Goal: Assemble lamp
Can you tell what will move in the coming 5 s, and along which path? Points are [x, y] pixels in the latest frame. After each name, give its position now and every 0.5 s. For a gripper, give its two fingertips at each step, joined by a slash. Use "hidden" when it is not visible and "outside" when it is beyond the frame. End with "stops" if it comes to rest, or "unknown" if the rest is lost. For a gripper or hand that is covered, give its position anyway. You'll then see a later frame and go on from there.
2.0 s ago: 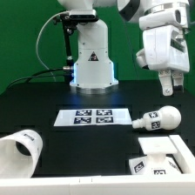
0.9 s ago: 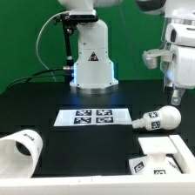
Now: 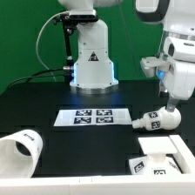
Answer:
white lamp bulb: [160, 119] [160, 119] [159, 119] [158, 119] [154, 112] [159, 111] [153, 115] [147, 118] [145, 120] stops
gripper: [171, 110]/[164, 100] [171, 121]/[165, 110] [170, 126]/[166, 114] [169, 125]/[166, 115] [154, 117]/[169, 112] [156, 116]/[174, 113] [138, 118]/[162, 120] [137, 121]/[160, 123] [134, 123]/[158, 125] [131, 123]/[160, 125] [131, 123]/[160, 125]

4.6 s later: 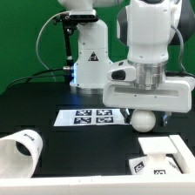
white lamp bulb: [144, 120] [145, 120] [147, 119] [147, 119] [143, 120] [140, 120] [138, 120] [139, 120] [137, 120] [136, 115] [140, 101]
gripper: [131, 123]/[160, 125] [131, 123]/[160, 125] [137, 117]/[165, 115] [134, 116]/[162, 115] [129, 113]/[158, 113] [124, 111]/[153, 114] [124, 114]/[153, 119] [124, 115]/[152, 120] [122, 118]/[149, 124] [124, 118]/[147, 123] [125, 87]/[150, 90]

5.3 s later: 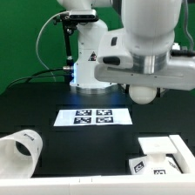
white lamp bulb: [143, 91] [147, 86] [152, 82] [156, 86] [161, 90] [161, 96] [162, 102] [162, 108] [160, 113] [157, 117] [153, 117]
gripper: [130, 93]/[156, 95] [134, 76]/[164, 74] [137, 82]/[168, 80] [140, 74]/[174, 71] [145, 86]/[178, 85] [146, 89]/[179, 88] [144, 97]/[177, 96] [147, 105]/[179, 103] [144, 115]/[176, 113] [142, 116]/[179, 114] [127, 108]/[168, 103]

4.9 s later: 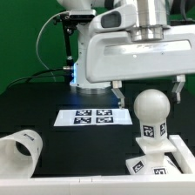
white lamp bulb: [153, 117] [154, 117] [155, 117] [157, 118] [160, 118] [161, 118] [164, 120] [162, 119] stops
white lamp base: [155, 159] [154, 160] [154, 160] [157, 160] [161, 161] stops
gripper: [130, 108]/[171, 105] [131, 113]/[172, 107] [140, 115]/[173, 110] [141, 114]/[176, 111] [146, 113]/[173, 113] [150, 112]/[174, 114] [140, 108]/[182, 106] [139, 111]/[181, 106] [145, 112]/[179, 109] [146, 110]/[181, 111] [157, 107]/[176, 114]

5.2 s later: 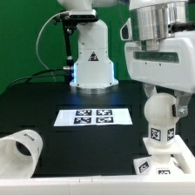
gripper: [157, 107]/[178, 114] [148, 109]/[189, 113] [143, 114]/[186, 113] [149, 116]/[183, 115] [150, 114]/[183, 117] [157, 113]/[176, 120] [148, 113]/[184, 116] [143, 116]/[185, 114] [143, 118]/[182, 114] [144, 116]/[179, 116] [145, 113]/[173, 119]

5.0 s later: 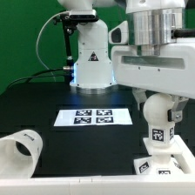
white lamp bulb: [161, 122] [164, 122] [163, 122] [163, 122] [163, 122] [161, 122] [161, 123] [158, 123] stops
white lamp base: [161, 161] [161, 161] [161, 161] [161, 161] [161, 161] [160, 161] [159, 160] [157, 159] [156, 160] stops
gripper: [145, 113]/[173, 119] [153, 112]/[171, 120] [149, 112]/[189, 116] [145, 117]/[187, 115] [146, 120]/[181, 118] [144, 118]/[179, 119] [152, 120]/[176, 124] [151, 120]/[169, 124] [151, 116]/[173, 121] [152, 104]/[176, 106] [144, 100]/[171, 101]

